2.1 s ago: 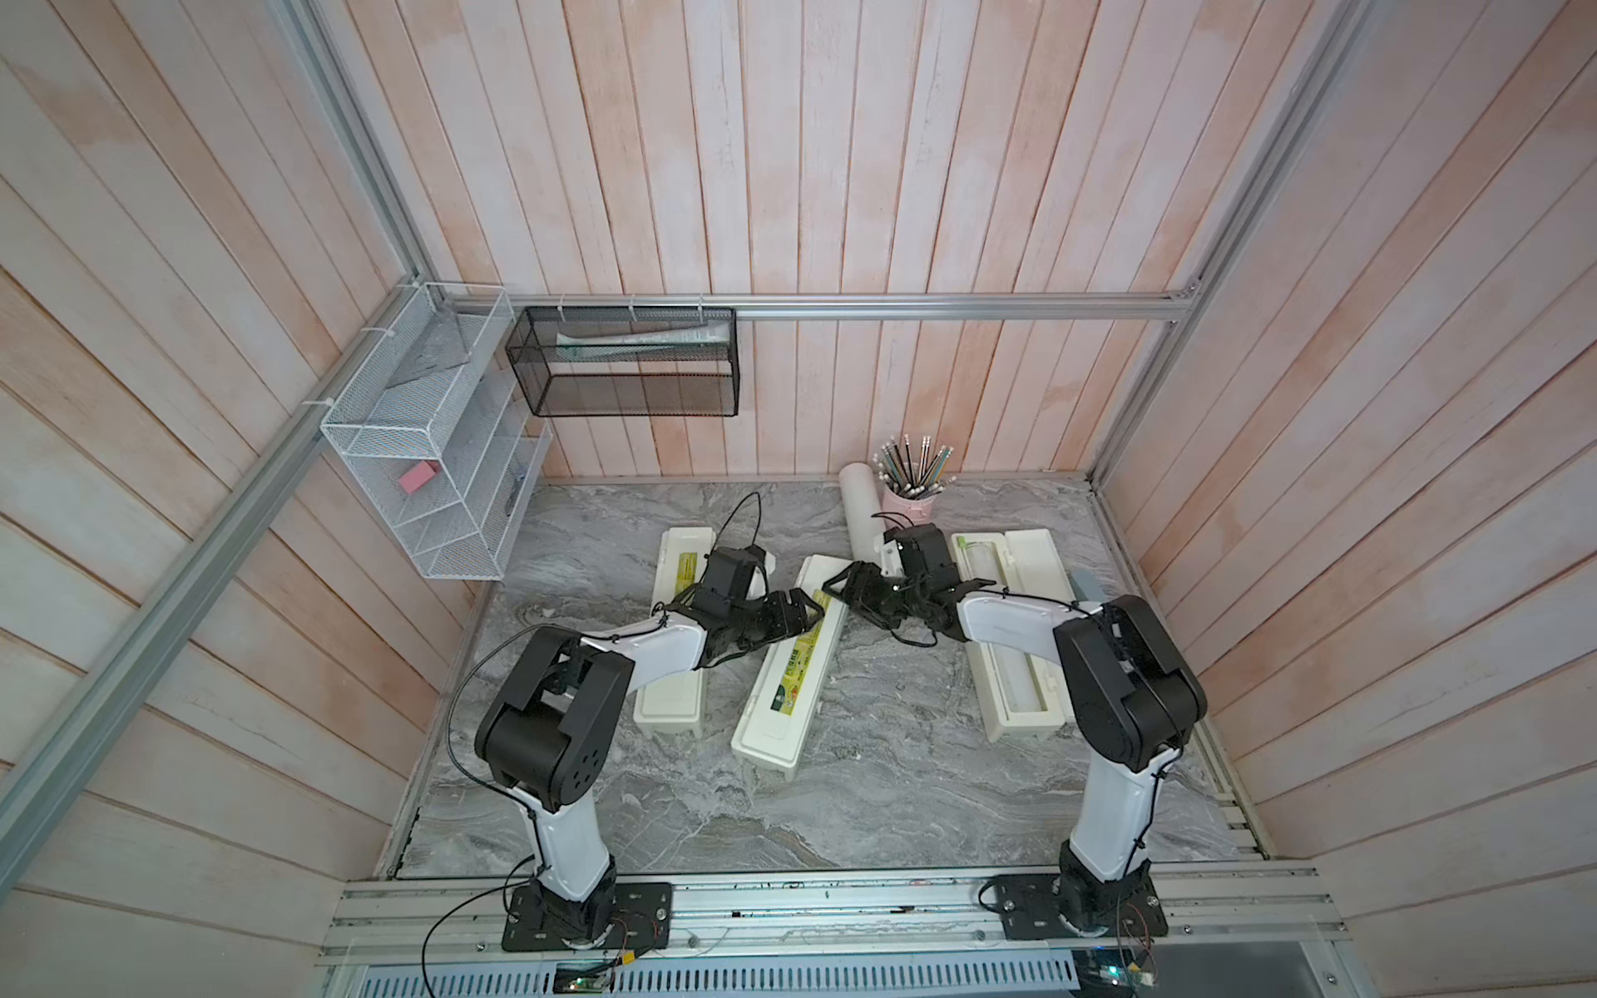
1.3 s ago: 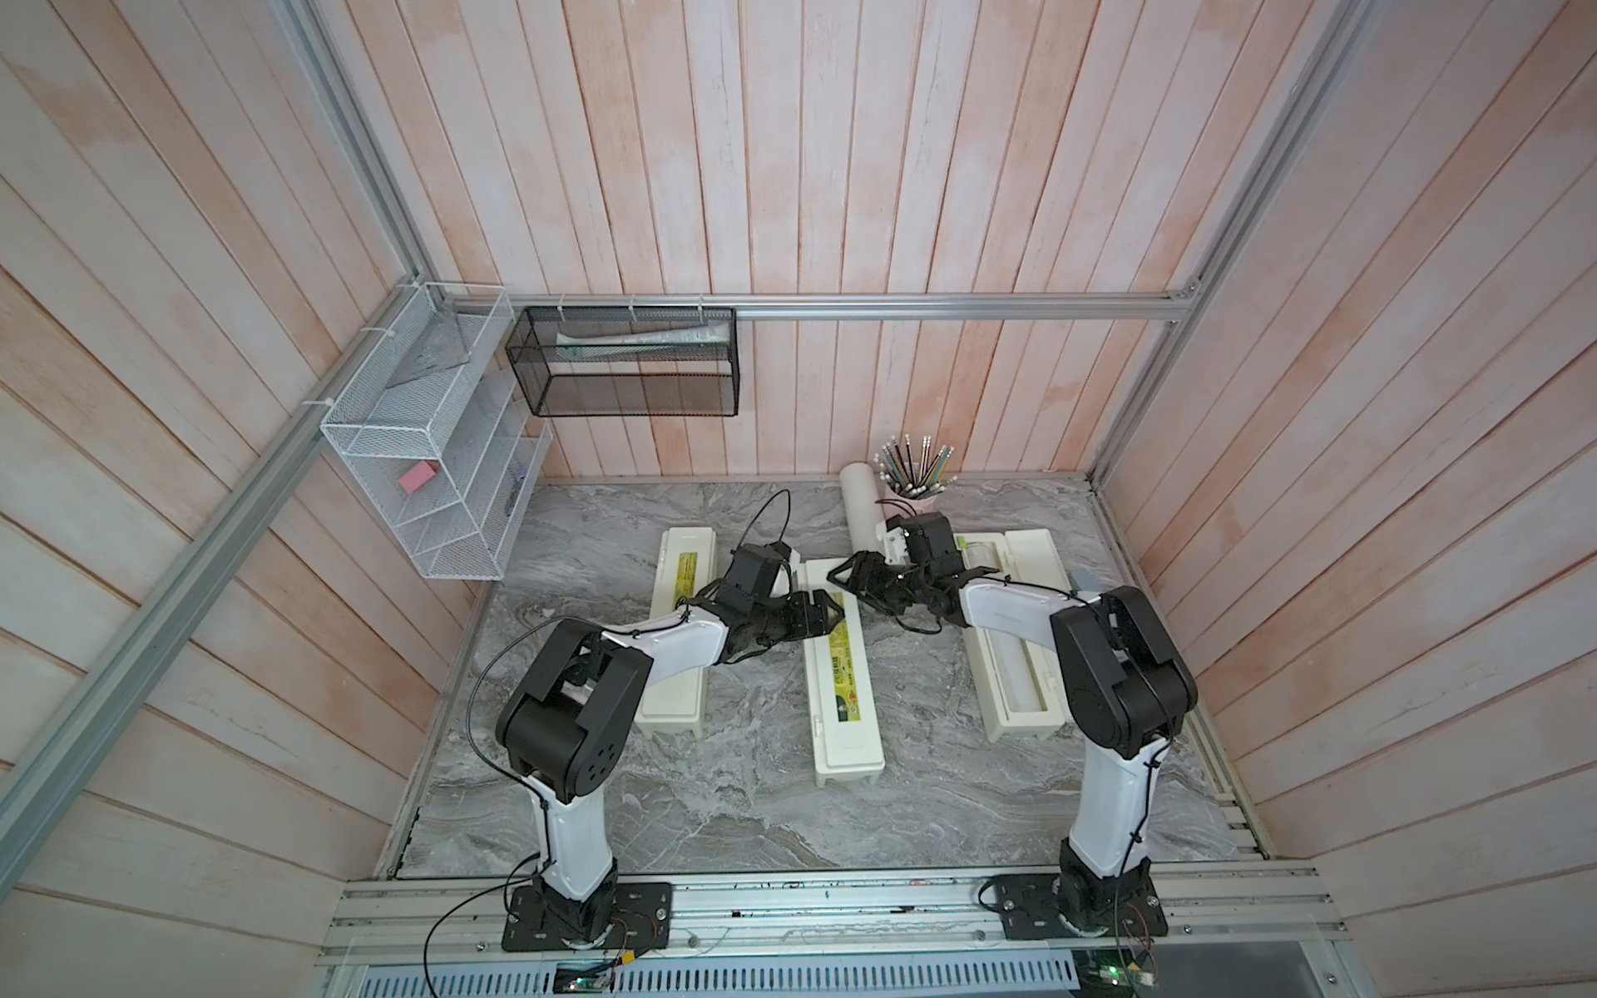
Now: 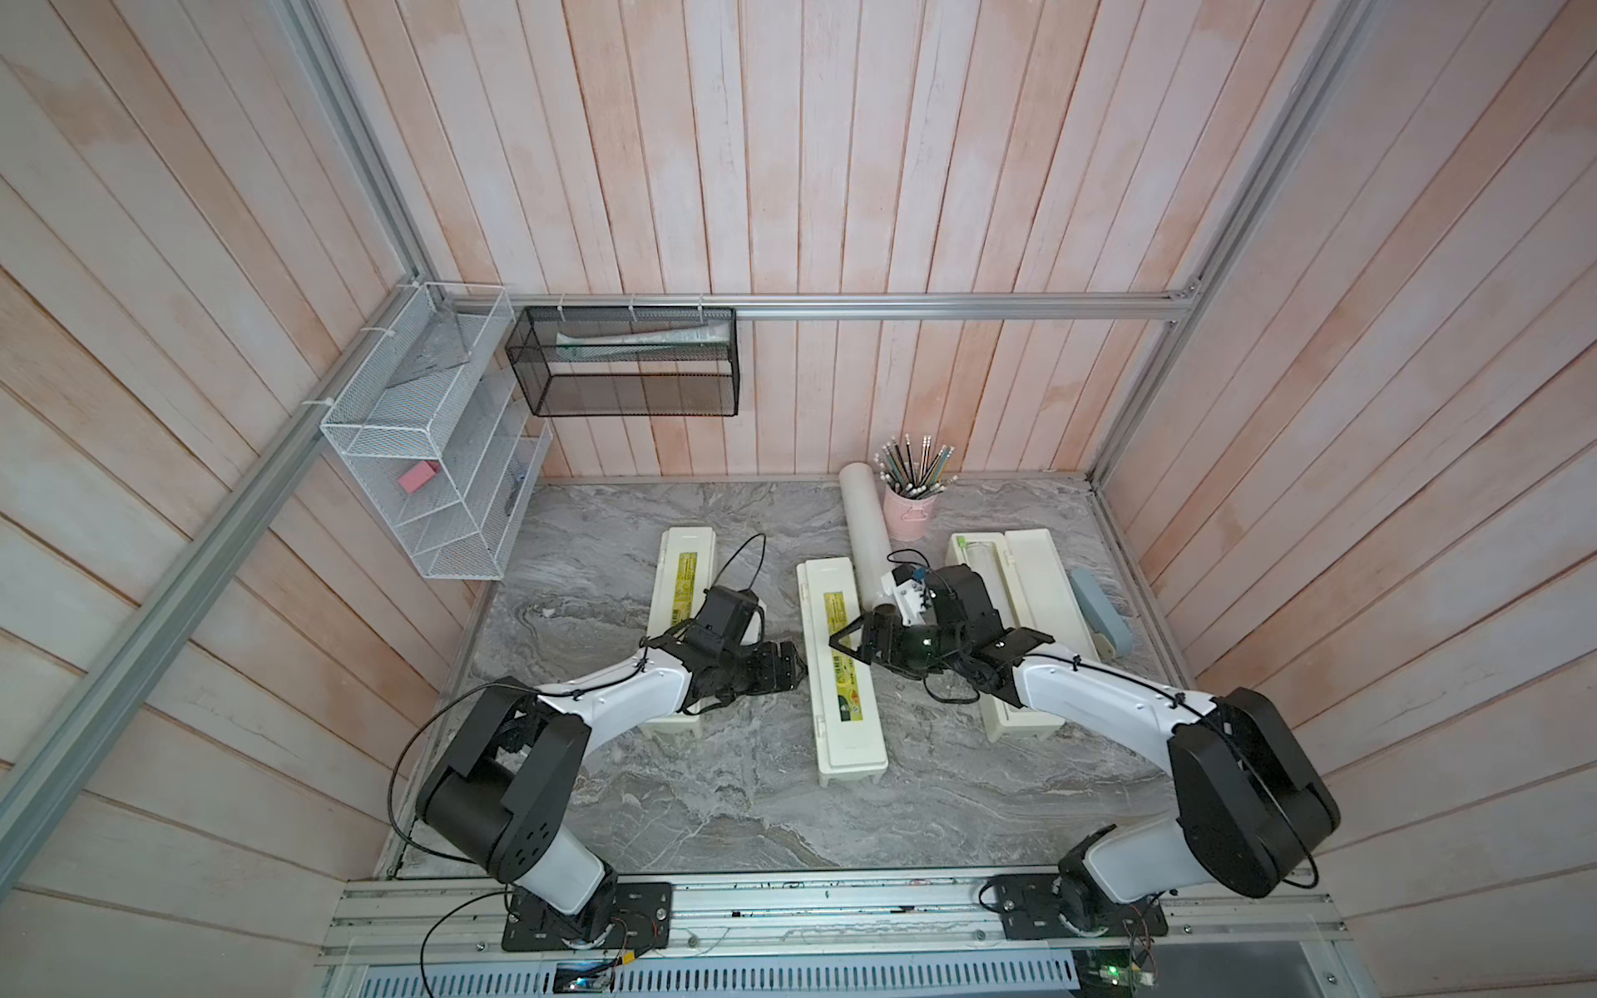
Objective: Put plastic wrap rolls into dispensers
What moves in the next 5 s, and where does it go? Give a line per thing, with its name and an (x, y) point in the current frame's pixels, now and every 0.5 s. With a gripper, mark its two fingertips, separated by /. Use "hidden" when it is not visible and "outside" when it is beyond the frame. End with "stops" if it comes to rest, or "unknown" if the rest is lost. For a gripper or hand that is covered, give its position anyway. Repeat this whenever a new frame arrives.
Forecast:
white plastic wrap roll: (868, 539) (868, 539) (868, 539) (868, 539) (868, 539) (868, 539) (868, 539) (868, 539) (879, 590) (900, 660) (910, 666)
robot's left gripper: (761, 680)/(807, 672) (760, 672)/(806, 665) (769, 680)/(814, 670) (764, 673)/(809, 661) (721, 635)/(769, 620) (738, 662)/(786, 649) (751, 672)/(796, 659) stops
robot's right gripper: (830, 642)/(864, 655) (828, 644)/(861, 657) (827, 646)/(860, 658) (801, 660)/(832, 665) (795, 643)/(833, 644) (862, 559)/(904, 563) (870, 564)/(910, 563) (857, 573)/(893, 572) (862, 618)/(900, 616) (890, 709)/(942, 706) (885, 668)/(932, 666)

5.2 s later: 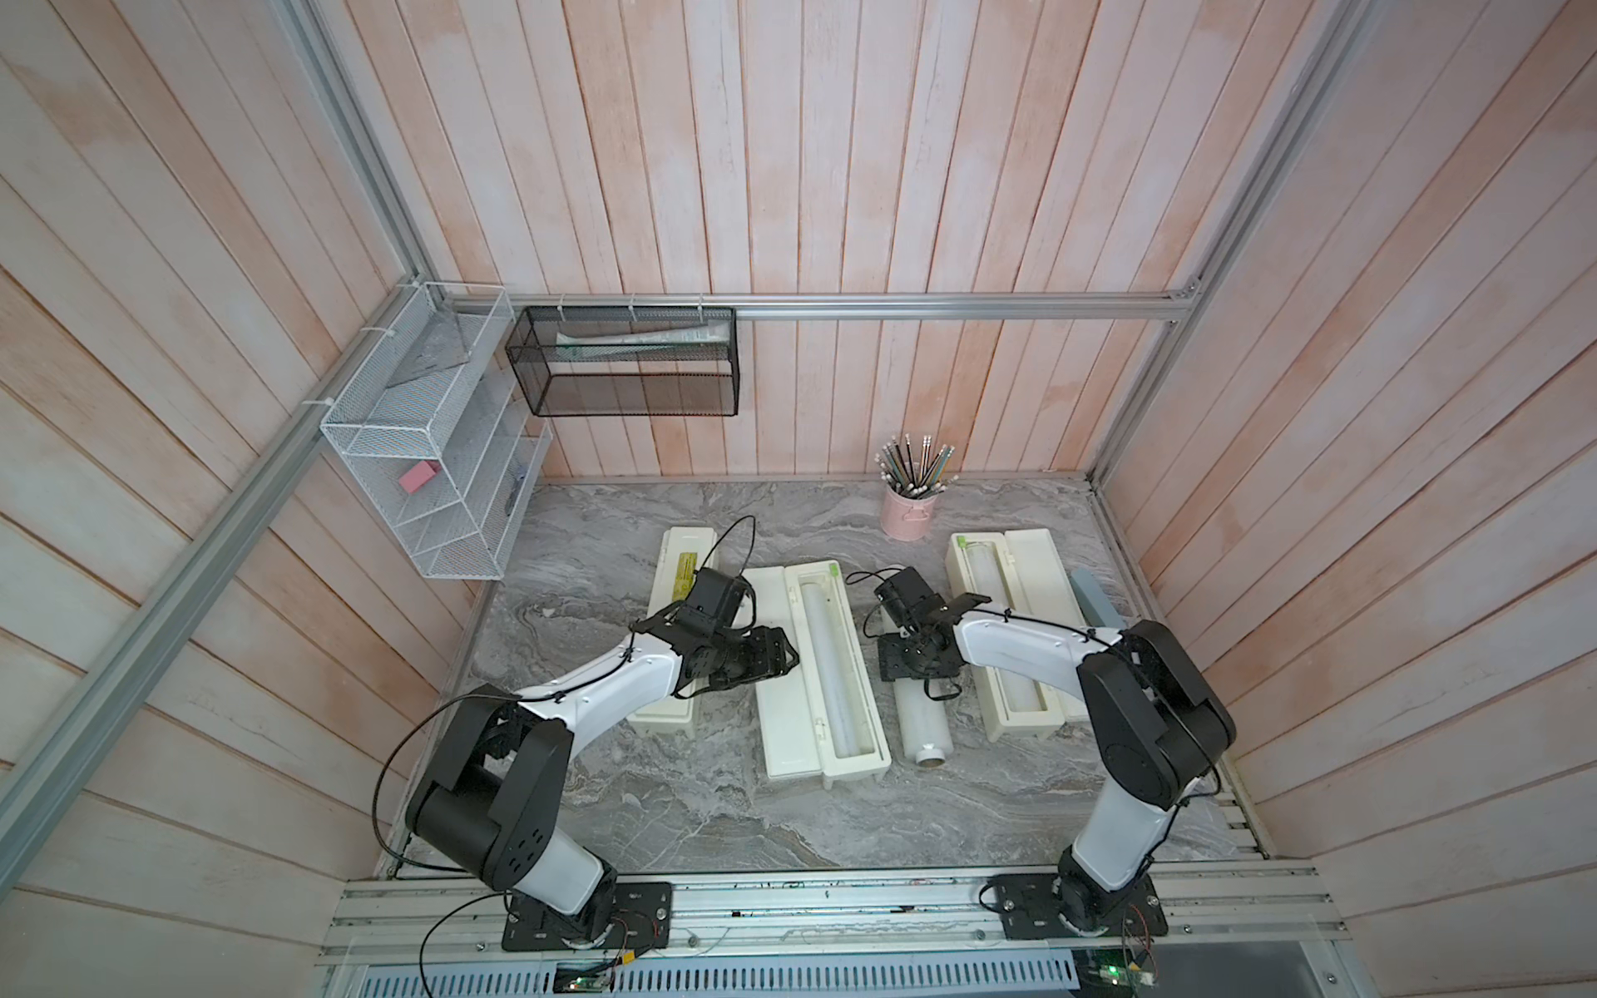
cream dispenser with yellow label: (816, 669) (834, 668) (875, 666) (907, 666) stops
cream dispenser with yellow label: (674, 626) (674, 626) (674, 626) (674, 626) (674, 626) (674, 626) (672, 626) (697, 628) (721, 635) (741, 645) (754, 651)
white plastic wrap roll: (913, 669) (931, 646) (950, 624) (953, 618) (928, 608) (827, 616) (804, 636) stops
robot's left gripper: (761, 670)/(798, 661) (798, 674)/(825, 667) (843, 670)/(864, 662) (881, 668)/(909, 654) (829, 629)/(883, 617) (670, 614)/(729, 601) (636, 637)/(698, 631) (659, 651)/(718, 644) (705, 667)/(763, 661) (726, 681)/(786, 672) (702, 660)/(765, 652)
robot's right gripper: (888, 665)/(929, 663) (907, 640)/(950, 638) (922, 621)/(967, 620) (931, 622)/(977, 622) (894, 604)/(938, 607) (783, 614)/(824, 616) (776, 632)/(815, 635) (777, 634)/(821, 638) (770, 584)/(823, 590) (773, 586)/(827, 591) (754, 602)/(813, 605)

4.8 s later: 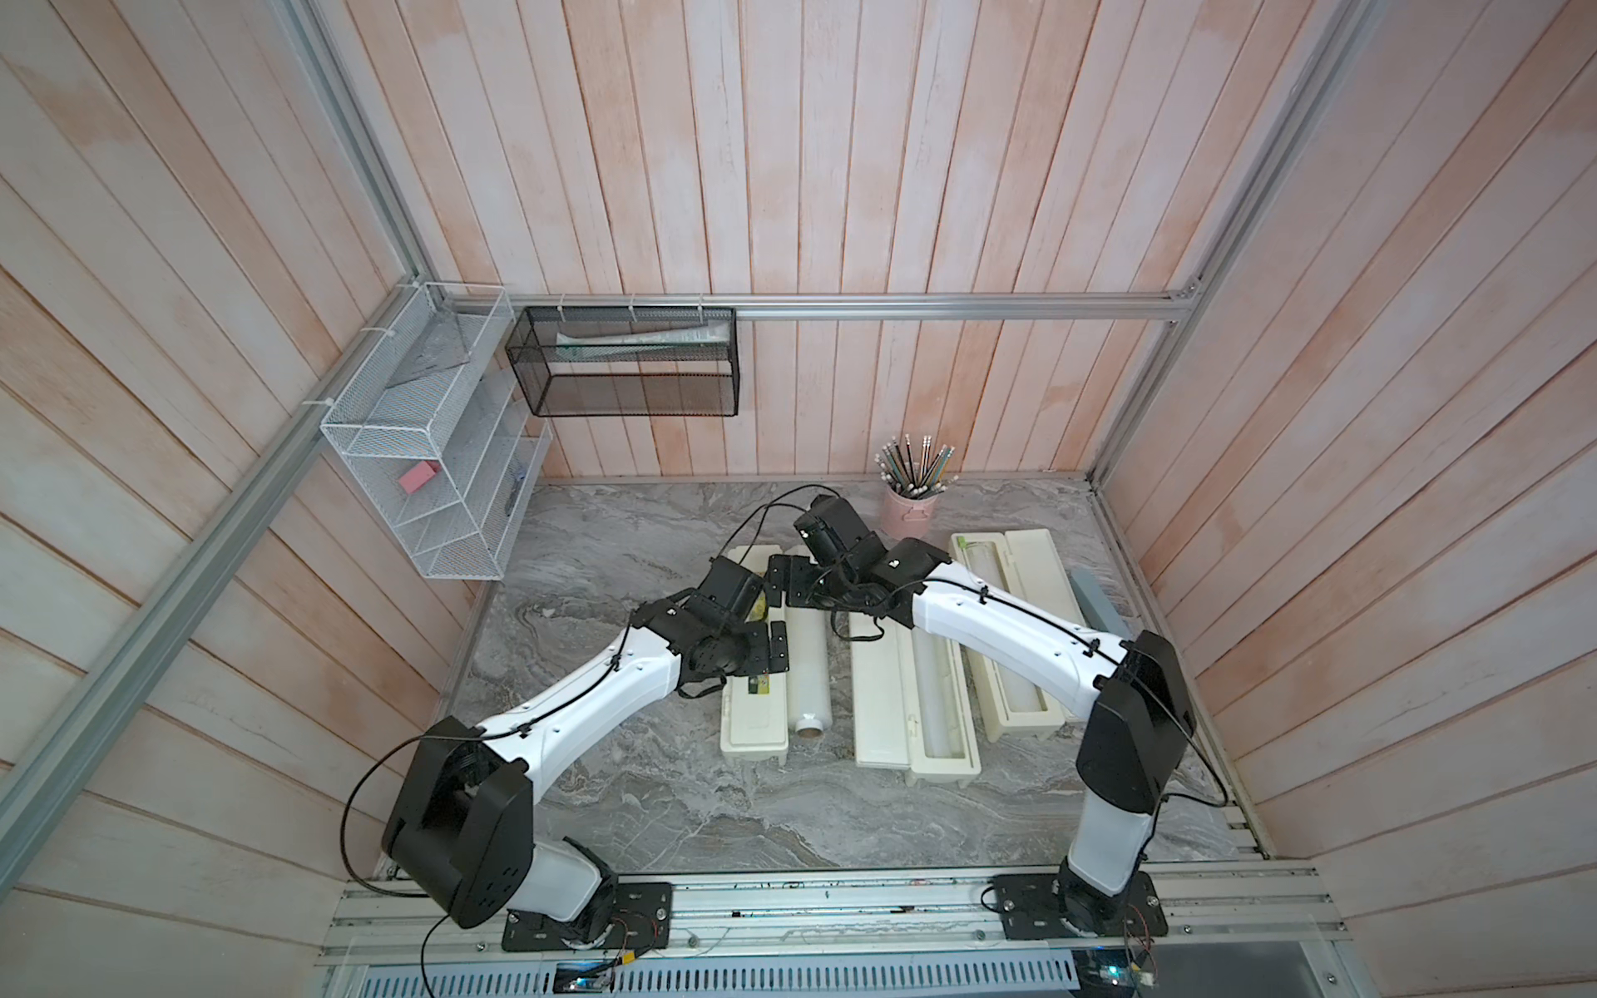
cream dispenser with yellow label: (754, 651) (754, 651) (754, 649) (756, 649) (766, 621) (784, 589) (781, 578) (766, 580) stops
white plastic wrap roll: (806, 639) (806, 639) (806, 639) (806, 639) (818, 636) (838, 636) hidden hidden hidden hidden hidden
robot's left gripper: (722, 659)/(784, 652) (659, 682)/(722, 668) (642, 702)/(705, 682) (641, 711)/(701, 685) (662, 698)/(720, 677) (689, 673)/(749, 669) (717, 665)/(780, 684) (730, 651)/(792, 675) (725, 643)/(789, 664) stops
robot's right gripper: (764, 583)/(821, 587) (728, 649)/(789, 650) (719, 700)/(782, 696) (720, 701)/(783, 698) (736, 665)/(790, 665) (763, 597)/(810, 610) (763, 570)/(807, 589) (751, 568)/(795, 588) (740, 591)/(783, 611) stops

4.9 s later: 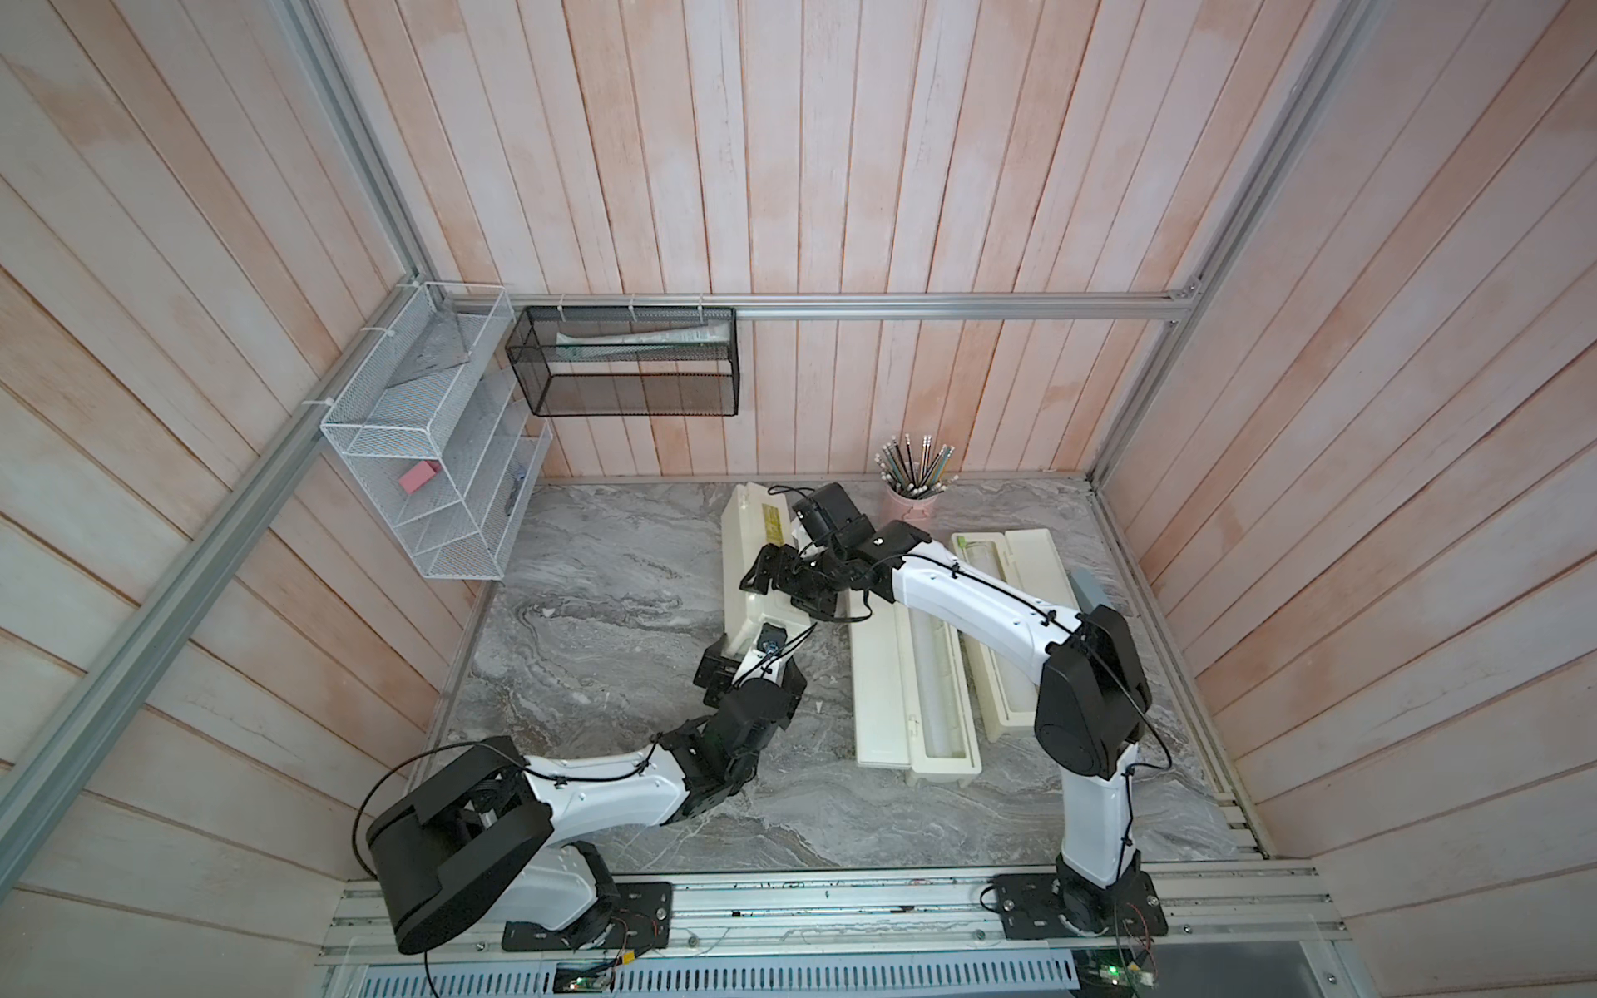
robot's right gripper: (741, 586)/(784, 606) (740, 584)/(784, 604) (743, 583)/(786, 603) (746, 589)/(785, 609) (744, 604)/(780, 623) (741, 610)/(786, 630) (739, 615)/(793, 629) (738, 625)/(793, 636) (745, 620)/(794, 631) (748, 615)/(795, 630) (764, 583)/(795, 596)

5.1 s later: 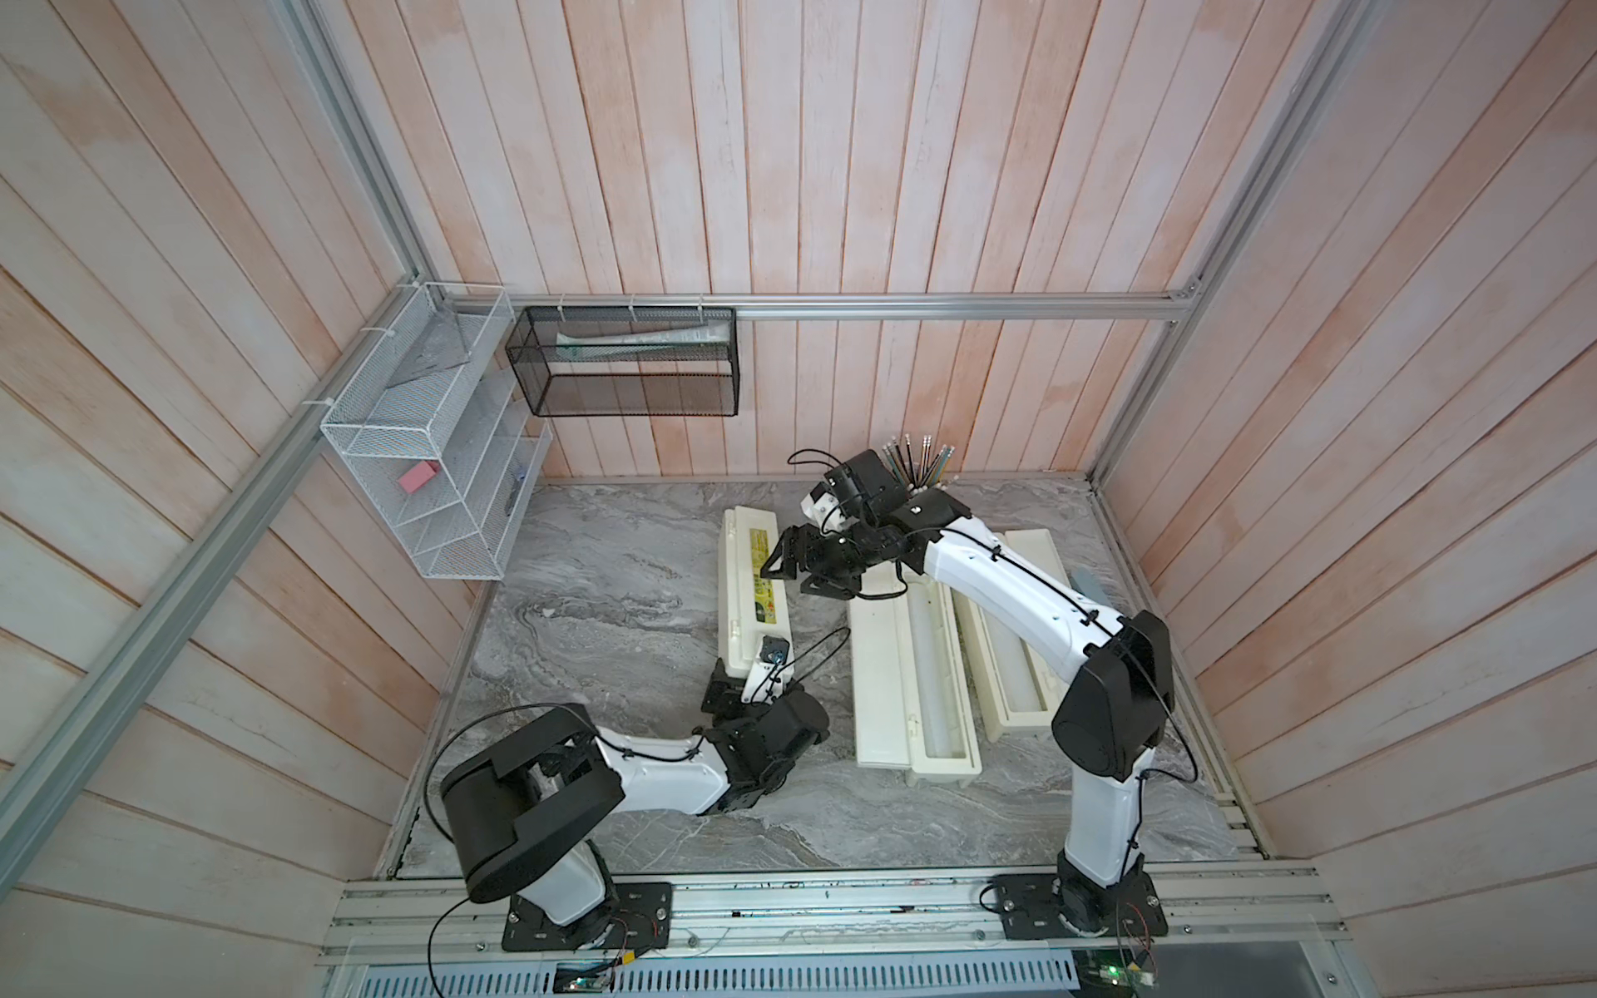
cream dispenser with yellow label: (754, 594) (776, 599) (778, 601) (776, 599) (774, 600) (765, 592) (775, 598) (760, 605) (730, 609) (711, 614) (711, 614)
robot's left gripper: (722, 662)/(776, 670) (729, 651)/(785, 665) (724, 654)/(779, 665) (719, 656)/(774, 666) (720, 658)/(775, 668) (720, 655)/(776, 663) (730, 650)/(785, 657) (741, 664)/(795, 677) (706, 672)/(763, 674) (704, 689)/(760, 689) (707, 700)/(768, 693)
robot's right gripper: (761, 575)/(798, 590) (782, 601)/(822, 621) (794, 609)/(818, 634) (781, 614)/(793, 643) (766, 617)/(775, 650) (770, 606)/(769, 639) (779, 593)/(768, 622) (785, 593)/(769, 618) (777, 581)/(784, 606) (802, 622)/(845, 642) (848, 650)/(899, 664)

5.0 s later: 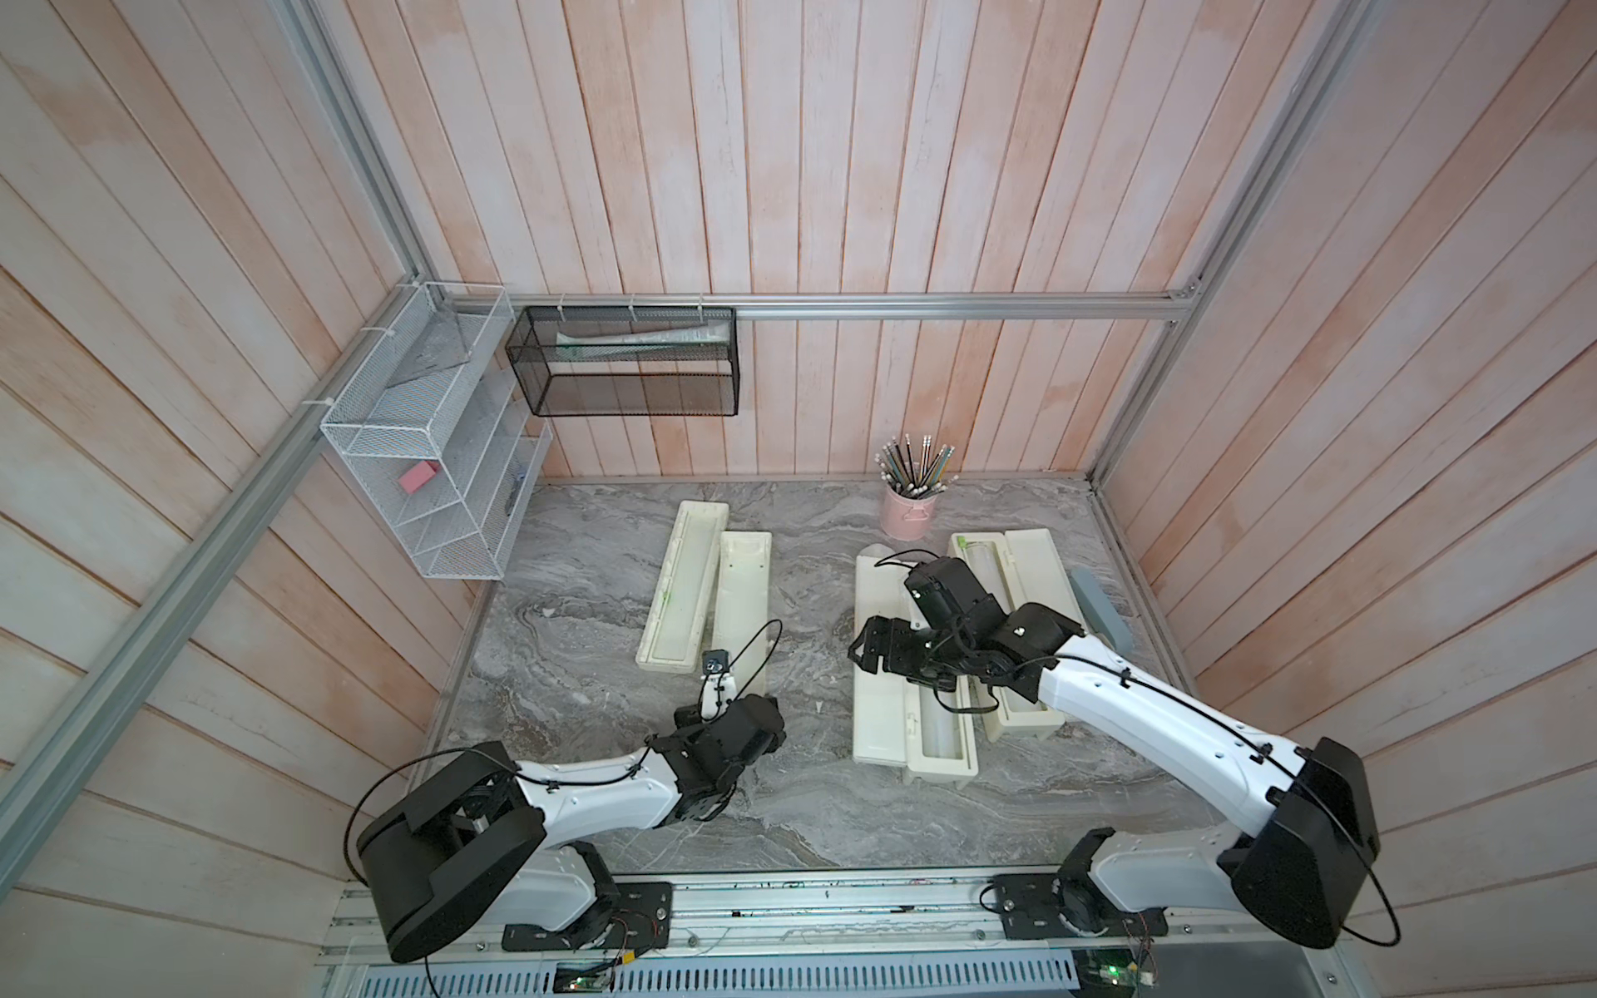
white plastic wrap roll: (881, 636) (881, 636) (880, 636) (875, 636) (870, 636) (862, 636) (849, 635) (832, 634) (815, 634) (800, 634) (790, 634)
robot's left gripper: (706, 705)/(767, 698) (715, 714)/(776, 707) (697, 713)/(759, 705) (704, 720)/(766, 714) (738, 705)/(799, 706) (792, 676)/(852, 681) (817, 663)/(876, 669) (795, 673)/(852, 675) (787, 670)/(844, 671) (743, 621)/(803, 618) (673, 636)/(731, 621)
robot's right gripper: (851, 652)/(902, 666) (862, 653)/(914, 659) (844, 641)/(872, 642) (857, 644)/(863, 644) (866, 637)/(868, 637) (891, 635)/(893, 635) (886, 635)/(888, 635) (883, 635)/(884, 635) (849, 628)/(892, 632) (805, 585)/(859, 592) (779, 594)/(829, 600)

